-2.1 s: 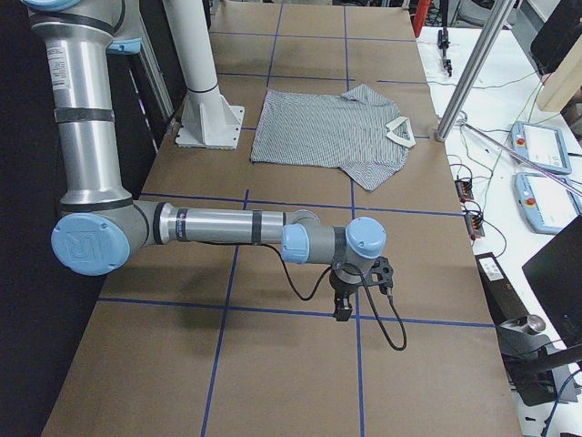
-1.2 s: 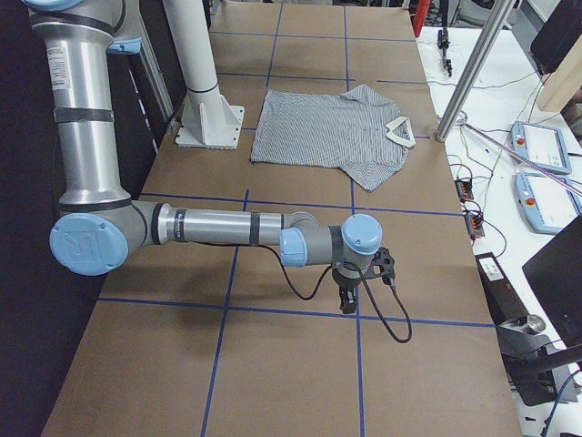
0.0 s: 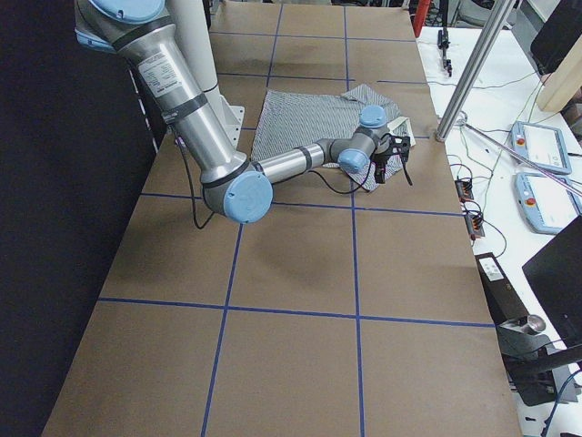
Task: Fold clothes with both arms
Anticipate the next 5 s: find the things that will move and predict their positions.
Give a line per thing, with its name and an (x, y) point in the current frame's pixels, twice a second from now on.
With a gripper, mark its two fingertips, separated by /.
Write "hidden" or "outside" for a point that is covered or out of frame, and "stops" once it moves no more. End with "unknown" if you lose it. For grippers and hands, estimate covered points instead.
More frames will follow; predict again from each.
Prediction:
robot's left gripper: (339, 1)/(332, 6) (339, 1)/(333, 7) (339, 1)/(332, 7) (339, 1)/(333, 7) (339, 1)/(333, 7) (340, 2)/(333, 7) (340, 2)/(333, 7) (340, 1)/(333, 7) (340, 1)/(333, 7) (343, 2)/(337, 8) (354, 26)/(350, 30)
robot's right gripper: (385, 166)/(382, 183) (381, 175)/(379, 186) (379, 180)/(376, 192) (377, 183)/(375, 194) (375, 187)/(374, 193) (372, 185)/(370, 193) (370, 184)/(370, 184) (367, 175)/(367, 175) (373, 141)/(373, 141) (384, 135)/(383, 138) (380, 120)/(375, 133)

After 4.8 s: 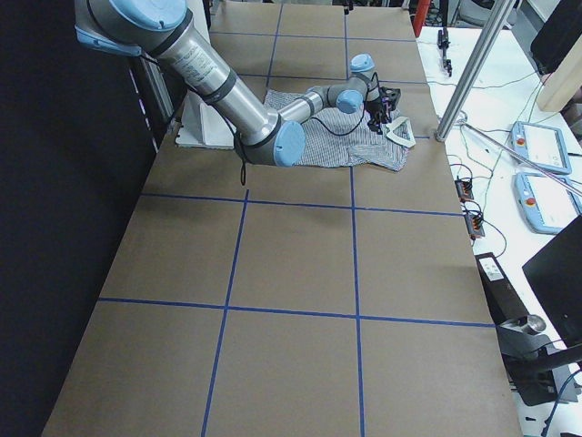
robot's left gripper: (350, 13)/(346, 18) (361, 52)/(359, 58) (365, 75)/(366, 83) (363, 82)/(363, 88) (362, 85)/(362, 91) (362, 85)/(362, 91) (362, 87)/(362, 91) (365, 88)/(365, 89) (364, 101)/(364, 101) (369, 107)/(369, 108) (362, 99)/(362, 105)
robot's right gripper: (384, 125)/(380, 135) (369, 119)/(362, 138) (359, 124)/(353, 144) (356, 124)/(349, 145) (353, 122)/(346, 143) stops

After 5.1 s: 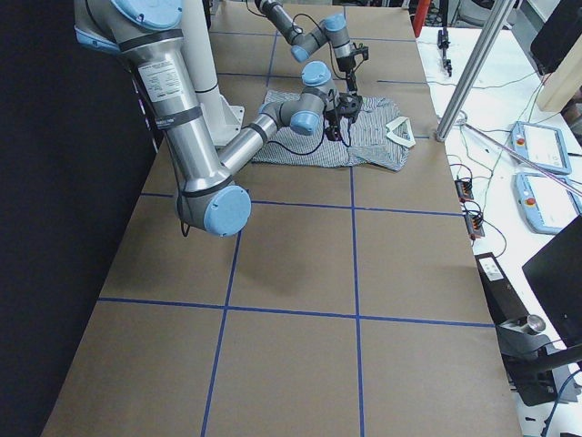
robot's left gripper: (356, 95)/(356, 101) (329, 76)/(328, 80) (325, 74)/(324, 79) (325, 74)/(324, 78) (325, 74)/(325, 78) (325, 74)/(325, 78) (326, 74)/(325, 78) (326, 73)/(325, 78) (323, 71)/(323, 75) (294, 82)/(296, 87) (281, 87)/(283, 93)
robot's right gripper: (347, 120)/(339, 141) (304, 116)/(294, 134) (267, 129)/(255, 142) (259, 148)/(248, 158) (258, 152)/(249, 160) (258, 154)/(251, 160) (258, 154)/(250, 161) (254, 158)/(254, 158) (255, 154)/(254, 154) stops

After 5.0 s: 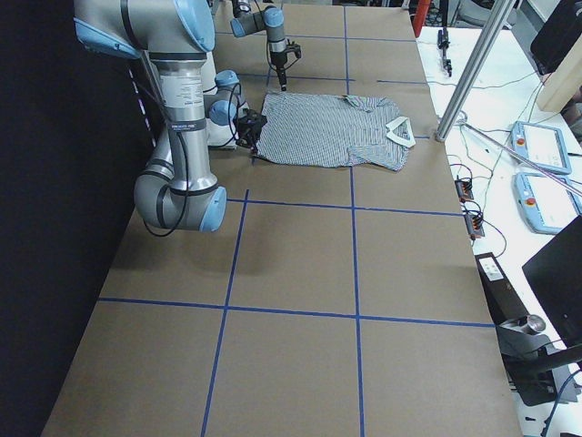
striped polo shirt: (328, 131) (328, 131) (328, 131) (328, 131) (326, 131) (322, 130) (334, 131) (343, 132) (349, 131) (355, 131) (356, 131)
robot's left gripper: (282, 87)/(284, 93) (275, 87)/(277, 94) (271, 89)/(272, 95) (271, 93)/(271, 93) (263, 92)/(263, 92) (253, 87)/(253, 87) (292, 81)/(292, 81) (338, 83)/(338, 83) (359, 84)/(359, 84) (367, 88)/(367, 88) (369, 90)/(369, 90)
robot's right gripper: (256, 152)/(256, 152) (256, 152)/(256, 152) (256, 152)/(255, 152) (256, 152)/(255, 152) (253, 153)/(253, 153) (249, 152)/(248, 152) (288, 145)/(288, 145) (343, 155)/(343, 155) (373, 162)/(373, 163) (380, 164)/(380, 164) (383, 164)/(383, 165)

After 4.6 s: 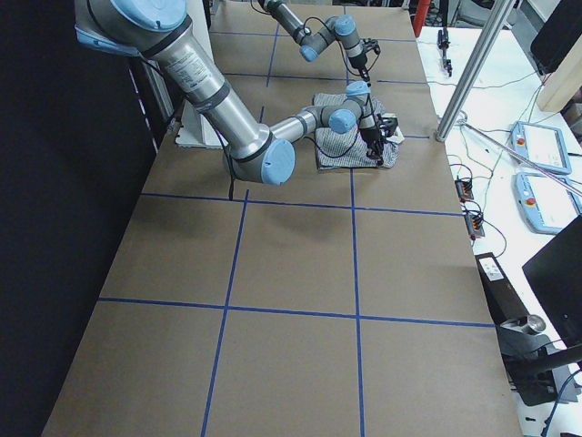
robot's left gripper: (368, 88)/(368, 88) (370, 90)/(370, 90) (371, 89)/(371, 89) (371, 88)/(371, 88) (370, 84)/(370, 84) (363, 77)/(363, 77) (363, 80)/(363, 80) (368, 86)/(368, 86) stops
robot's right gripper: (381, 164)/(381, 164) (383, 164)/(383, 164) (388, 159)/(388, 159) (391, 158)/(391, 158) (389, 154)/(389, 154) (377, 151)/(377, 152) (381, 158)/(381, 158) (387, 160)/(387, 160) (388, 161)/(388, 161) (391, 154)/(389, 159) (385, 144)/(382, 153)

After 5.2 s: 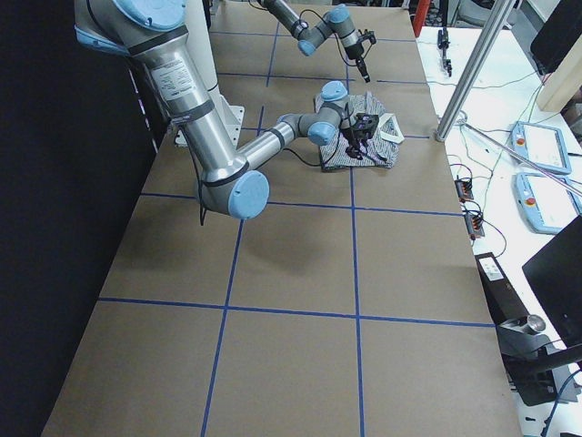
striped polo shirt: (356, 131) (356, 131) (356, 131) (356, 131) (351, 131) (321, 138) (291, 144) (272, 148) stops
robot's left gripper: (367, 81)/(368, 85) (366, 80)/(367, 83) (367, 78)/(369, 82) (367, 78)/(369, 82) (367, 78)/(369, 82) (368, 78)/(369, 82) (359, 78)/(361, 81) (318, 89)/(320, 91) (287, 101)/(290, 105) stops
robot's right gripper: (368, 147)/(363, 159) (335, 157)/(327, 168) (330, 161)/(324, 171) (331, 162)/(327, 169) (317, 157)/(317, 158) (263, 136)/(262, 137) (231, 137)/(227, 142) (283, 117)/(272, 135) (315, 114)/(303, 134) stops

